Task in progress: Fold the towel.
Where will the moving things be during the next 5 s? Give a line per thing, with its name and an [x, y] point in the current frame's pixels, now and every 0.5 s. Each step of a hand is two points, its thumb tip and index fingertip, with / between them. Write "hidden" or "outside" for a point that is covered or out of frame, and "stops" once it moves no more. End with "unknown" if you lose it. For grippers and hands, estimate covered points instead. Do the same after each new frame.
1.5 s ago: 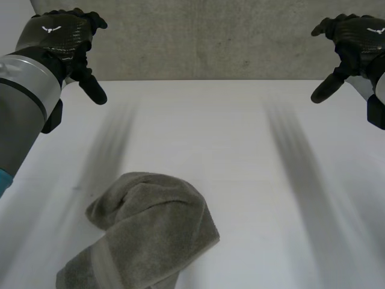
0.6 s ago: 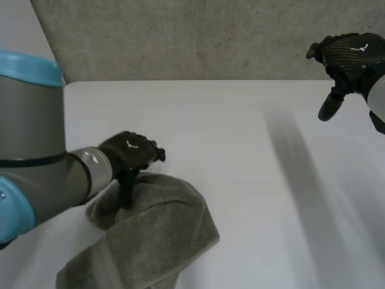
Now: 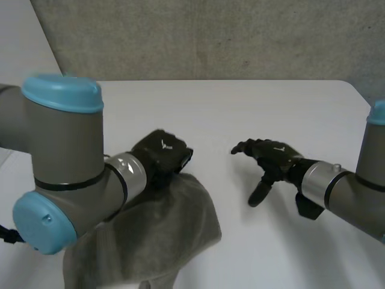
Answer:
grey towel: [144, 232] [173, 187] [202, 143] [214, 152] [223, 175] [232, 197] [220, 172] [208, 146] [209, 148] [219, 168] [215, 169]
left robot hand: [158, 187]/[182, 169] [158, 156]/[178, 137] [158, 125]/[173, 105] [163, 134]/[179, 106] [170, 152]/[188, 116] [176, 171]/[197, 125] [172, 167]/[188, 133] [167, 164]/[179, 141] [176, 161]/[191, 130] [194, 158]/[216, 107] [181, 155]/[197, 108]
right robot hand: [253, 203]/[233, 152] [252, 162]/[236, 126] [252, 120]/[239, 100] [255, 129]/[242, 105] [258, 151]/[244, 118] [262, 173]/[247, 131] [258, 160]/[243, 131] [254, 148]/[240, 130] [265, 164]/[248, 147] [285, 199]/[263, 176] [288, 209]/[265, 184]

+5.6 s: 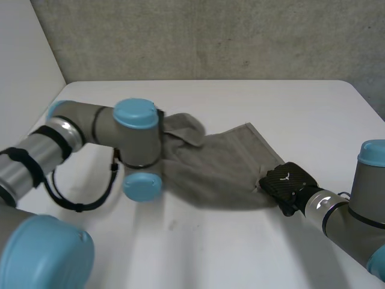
grey towel: [206, 165] [202, 167] [202, 167] [199, 149] [197, 131] [211, 102] [192, 104] [190, 71] [187, 147] [187, 164] [188, 165]
left robot hand: [155, 151]/[162, 117] [118, 168]/[128, 122] [136, 159]/[156, 130] [124, 132]/[144, 104] [113, 105]/[131, 78] [60, 37]/[72, 21] [97, 70]/[106, 53] [90, 80]/[99, 63] [98, 190]/[112, 165] [114, 187]/[134, 139] [140, 169]/[155, 122]
right robot hand: [287, 213]/[263, 187] [287, 213]/[263, 187] [287, 213]/[263, 187] [295, 172]/[274, 151] [303, 132]/[284, 115] [326, 31]/[307, 17] [292, 59]/[278, 45] [290, 77]/[276, 60] [281, 178]/[260, 153] [287, 200]/[265, 174] [288, 205]/[266, 180]

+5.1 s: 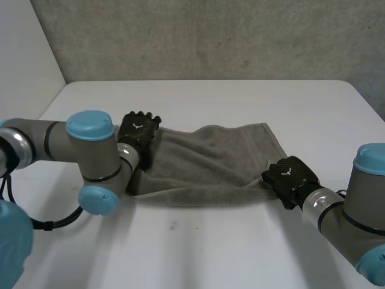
grey towel: [188, 166] [177, 166] [176, 167] [176, 167] [180, 164] [184, 162] [188, 142] [192, 93] [196, 45] [194, 143] [189, 160]
left robot hand: [146, 167]/[159, 120] [71, 156]/[79, 108] [89, 208]/[108, 173] [78, 214]/[95, 172] [82, 199]/[96, 167] [84, 185]/[97, 160] [83, 153]/[94, 132] [76, 96]/[86, 74] [70, 40]/[78, 15] [99, 158]/[109, 137] [91, 191]/[104, 157]
right robot hand: [288, 207]/[266, 181] [288, 207]/[265, 182] [287, 209]/[264, 184] [286, 210]/[263, 185] [287, 211]/[263, 185] [287, 210]/[264, 185] [295, 174]/[274, 153] [312, 88]/[295, 77] [330, 2]/[316, 0] [288, 169]/[267, 147] [293, 193]/[269, 168]

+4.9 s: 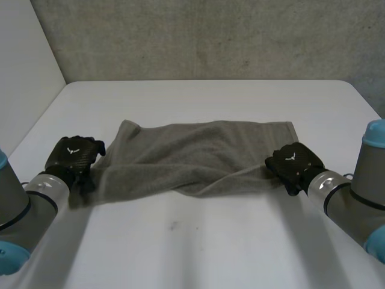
grey towel: [189, 160] [190, 161] [192, 161] [196, 159] [201, 159] [202, 159] [216, 165] [224, 179] [225, 190] [227, 195] [227, 195]
left robot hand: [89, 188]/[103, 152] [95, 201]/[107, 173] [95, 214]/[108, 186] [95, 202]/[108, 172] [94, 180]/[105, 162] [98, 172]/[105, 158] [81, 181]/[94, 163] [89, 175]/[104, 156] [102, 182]/[117, 163] [103, 198]/[119, 176] [102, 198]/[117, 174]
right robot hand: [292, 192]/[269, 167] [293, 198]/[270, 172] [295, 199]/[272, 173] [295, 202]/[272, 176] [295, 204]/[271, 179] [295, 204]/[271, 180] [342, 188]/[320, 172] [347, 185]/[330, 176] [329, 198]/[313, 183] [329, 209]/[312, 188] [331, 211]/[317, 193]

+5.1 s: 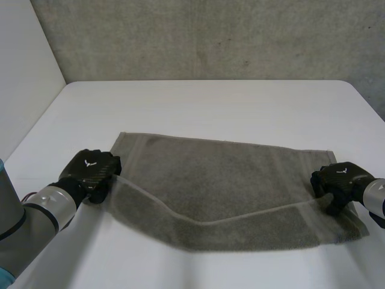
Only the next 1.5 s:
grey towel: [227, 194] [227, 194] [225, 184] [223, 174]
left robot hand: [102, 197]/[117, 174] [102, 198]/[117, 175] [106, 174]/[119, 152] [111, 149]/[122, 130]
right robot hand: [331, 211]/[318, 194] [334, 205]/[323, 194] [340, 182]/[329, 172] [346, 160]/[335, 149]

